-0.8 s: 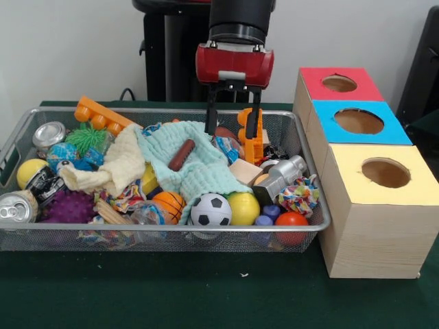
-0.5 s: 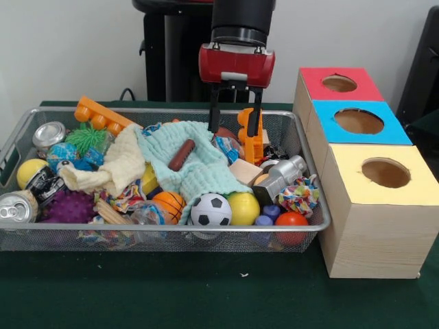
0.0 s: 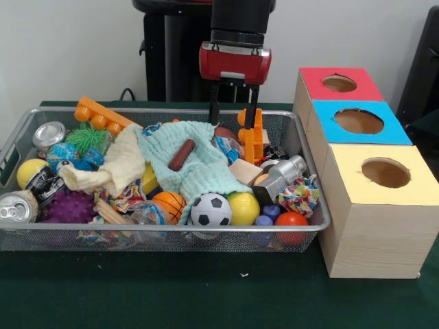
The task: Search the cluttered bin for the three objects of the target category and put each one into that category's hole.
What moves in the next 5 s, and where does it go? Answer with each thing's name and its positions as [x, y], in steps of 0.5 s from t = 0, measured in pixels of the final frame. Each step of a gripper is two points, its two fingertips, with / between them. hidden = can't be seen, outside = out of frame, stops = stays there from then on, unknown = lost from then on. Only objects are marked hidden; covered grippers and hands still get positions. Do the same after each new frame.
gripper: [240, 126]/[214, 123] [232, 126]/[206, 122] [220, 125]/[193, 122] [258, 125]/[231, 122] [299, 127]/[273, 124] [277, 136]/[251, 131] [259, 139]/[233, 134] [257, 139]/[231, 134] [258, 139]/[232, 134] [264, 132]/[237, 127] [244, 91]/[217, 85]

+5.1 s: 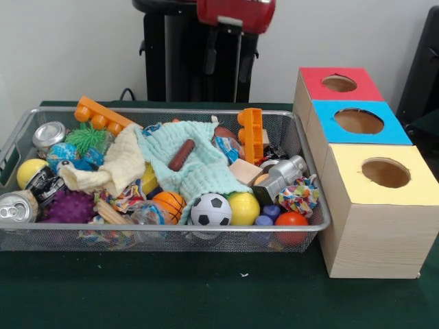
gripper: [235, 79]/[208, 73] [187, 41]/[161, 34] [151, 51]/[124, 45] [196, 73]/[167, 69] [262, 85]/[233, 82] [272, 93]/[243, 90] [266, 100]/[238, 97] [265, 102]/[237, 98] [239, 91]/[210, 87] [68, 16]/[47, 11] [98, 25]/[75, 21]

